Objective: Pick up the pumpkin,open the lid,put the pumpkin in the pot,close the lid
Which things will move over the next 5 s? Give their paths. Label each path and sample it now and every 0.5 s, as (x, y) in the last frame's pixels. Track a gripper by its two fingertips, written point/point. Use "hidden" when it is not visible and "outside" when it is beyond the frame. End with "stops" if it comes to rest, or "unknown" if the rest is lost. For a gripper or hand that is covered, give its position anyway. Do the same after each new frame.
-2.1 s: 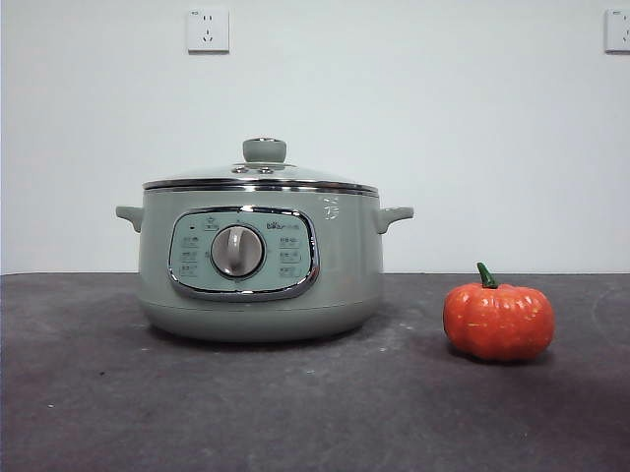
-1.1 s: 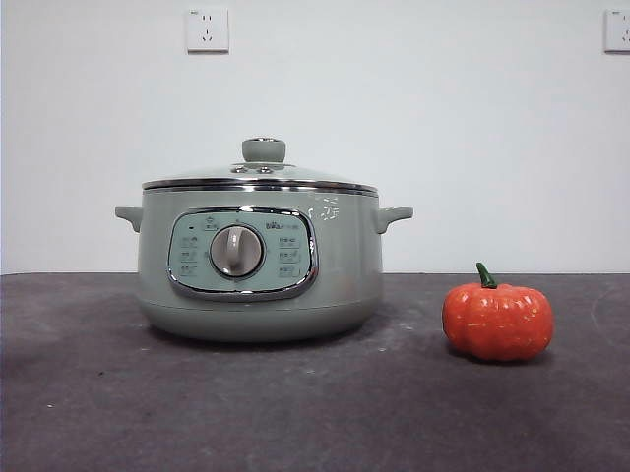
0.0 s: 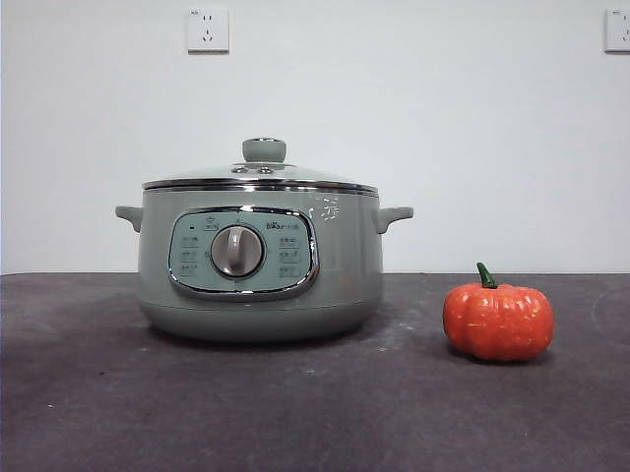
orange pumpkin: (498, 320) (498, 320) (498, 320) (498, 320) (517, 227) (542, 100) (568, 37) (573, 28) (574, 29) (569, 29) (500, 34)
glass pot lid with green knob: (260, 171) (260, 171) (260, 171) (260, 171) (260, 171) (260, 171) (260, 171) (260, 171) (261, 171) (258, 149) (239, 59)
left gripper: outside outside outside outside outside (153, 42)/(192, 0) (220, 122)/(272, 96) (242, 159)/(300, 141) (245, 161)/(295, 150) (242, 135)/(281, 129) (220, 30)/(264, 27)
right gripper: outside outside (454, 234)/(539, 245) (449, 303)/(539, 298) (464, 230)/(561, 224) (486, 99)/(592, 99) (513, 28)/(622, 37) (519, 17)/(628, 28) (520, 19)/(628, 29) (515, 19)/(621, 30) (447, 16)/(548, 38)

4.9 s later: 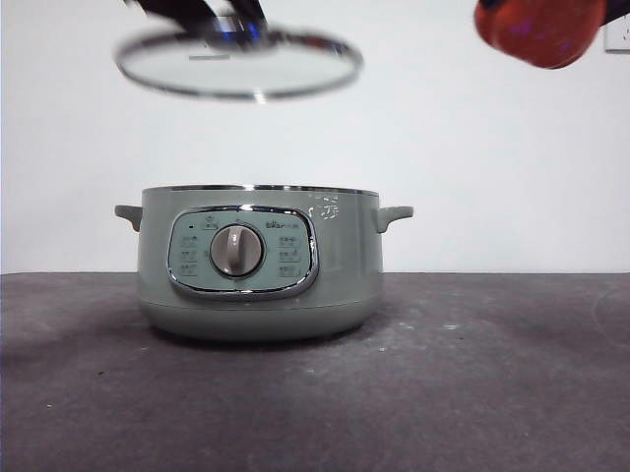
orange pumpkin: (539, 25) (351, 71) (278, 204) hidden hidden hidden hidden hidden hidden hidden hidden
glass pot lid with green knob: (239, 59) hidden hidden hidden hidden (200, 55) (248, 133) (258, 158) (263, 168) stops
left gripper: (220, 30)/(264, 27) outside outside outside outside (184, 10)/(234, 14) (235, 100)/(278, 104) (245, 130)/(286, 133) (247, 155)/(286, 150) (249, 160)/(287, 154) (225, 114)/(268, 96)
right gripper: (483, 6)/(589, 27) (310, 56)/(391, 85) (240, 202)/(306, 209) (238, 247)/(309, 249) (295, 42)/(370, 58) outside outside outside outside outside outside

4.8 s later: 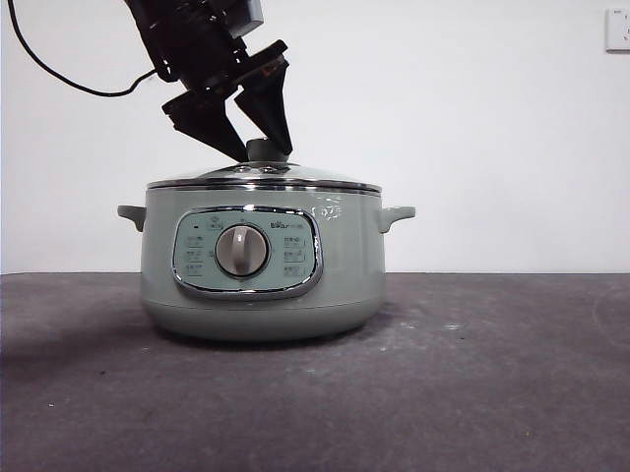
left gripper: (248, 162)/(289, 153) (186, 32)/(231, 0) outside outside outside outside outside outside outside outside outside

